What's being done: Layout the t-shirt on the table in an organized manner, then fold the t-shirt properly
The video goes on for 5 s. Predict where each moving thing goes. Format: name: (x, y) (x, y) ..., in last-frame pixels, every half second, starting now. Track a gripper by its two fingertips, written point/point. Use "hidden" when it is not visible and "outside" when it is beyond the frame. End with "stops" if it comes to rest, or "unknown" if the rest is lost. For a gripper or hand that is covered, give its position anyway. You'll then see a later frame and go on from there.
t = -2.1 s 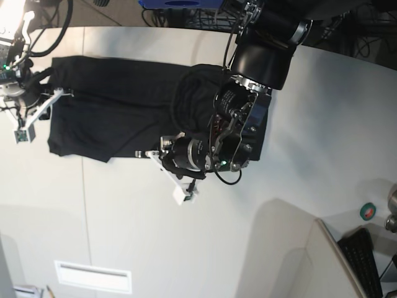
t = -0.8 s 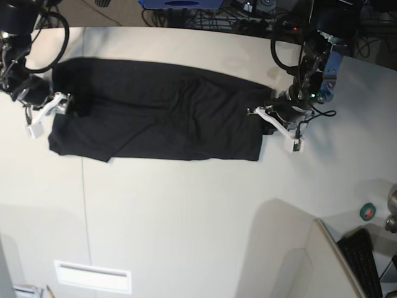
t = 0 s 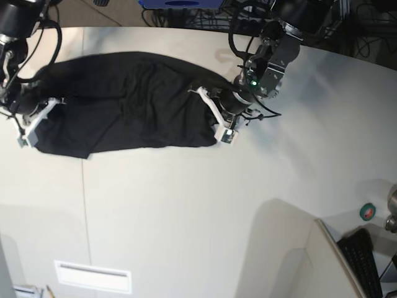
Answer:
black t-shirt with colorful print: (130, 104) (133, 97) (157, 98) (159, 97) (161, 96) (162, 95) (163, 95) (165, 93) (168, 89) (169, 86) (169, 86)
robot's left gripper: (204, 118)/(204, 118) (185, 110)/(185, 110) (192, 104)/(192, 104) (196, 103)/(196, 103) (315, 101)/(315, 101) (373, 77)/(373, 77) (372, 74)/(372, 74) (372, 74)/(372, 74) (372, 74)/(372, 74) (372, 76)/(372, 76) (363, 76)/(363, 76)
robot's right gripper: (57, 117)/(56, 116) (103, 115)/(101, 116) (161, 115)/(158, 116) (169, 107)/(166, 107) (204, 92)/(182, 96) (171, 102)/(171, 102) (184, 75)/(172, 82) (130, 100)/(130, 100) (175, 69)/(175, 69) (251, 79)/(251, 79) (157, 118)/(157, 118)

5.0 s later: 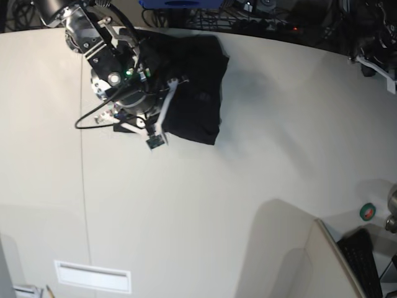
black t-shirt with colorful print: (169, 86) (169, 86) (169, 86) (173, 87) (172, 107) (158, 114) (148, 116) stops
robot's left gripper: (363, 76)/(363, 76) (284, 99)/(283, 99) (245, 106)/(213, 90) (204, 100)/(190, 92) (192, 143)/(191, 139) (154, 142)/(155, 138) (140, 149)/(140, 143) (127, 200)/(126, 167) (196, 181)/(185, 163) (199, 165)/(190, 149) (179, 153)/(178, 153)
robot's right gripper: (157, 118)/(157, 118) (135, 93)/(135, 93) (107, 105)/(107, 105) (83, 114)/(83, 114) (74, 114)/(74, 114) (78, 101)/(78, 101) (88, 96)/(88, 96) (89, 97)/(89, 97) (100, 101)/(100, 101) (125, 98)/(125, 98) (137, 93)/(137, 93)

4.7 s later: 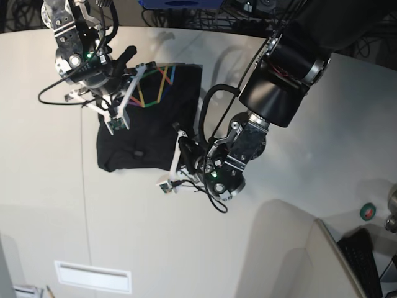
black t-shirt with colorful print: (148, 116) (148, 117) (148, 119) (148, 120) (148, 123) (148, 127) (147, 128) (147, 128) (147, 128) (146, 127) (145, 125)
robot's left gripper: (184, 156)/(181, 151) (178, 149)/(178, 149) (178, 165)/(178, 165) (163, 153)/(163, 153) (161, 145)/(161, 144) (163, 167)/(163, 167) (146, 166)/(146, 165) (164, 130)/(164, 130) (196, 123)/(196, 123) (171, 133)/(171, 133) (207, 171)/(206, 171)
robot's right gripper: (125, 102)/(125, 102) (134, 92)/(134, 92) (114, 77)/(114, 77) (127, 105)/(127, 105) (131, 99)/(131, 99) (129, 99)/(129, 99) (127, 99)/(127, 99) stops

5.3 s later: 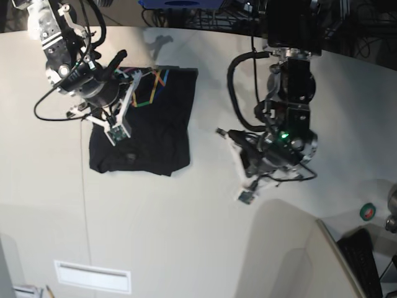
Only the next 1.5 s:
robot's left gripper: (236, 165)/(236, 164) (301, 55)/(301, 55) (298, 11)/(298, 11) outside
robot's right gripper: (129, 113)/(129, 113) (70, 57)/(69, 57) outside outside

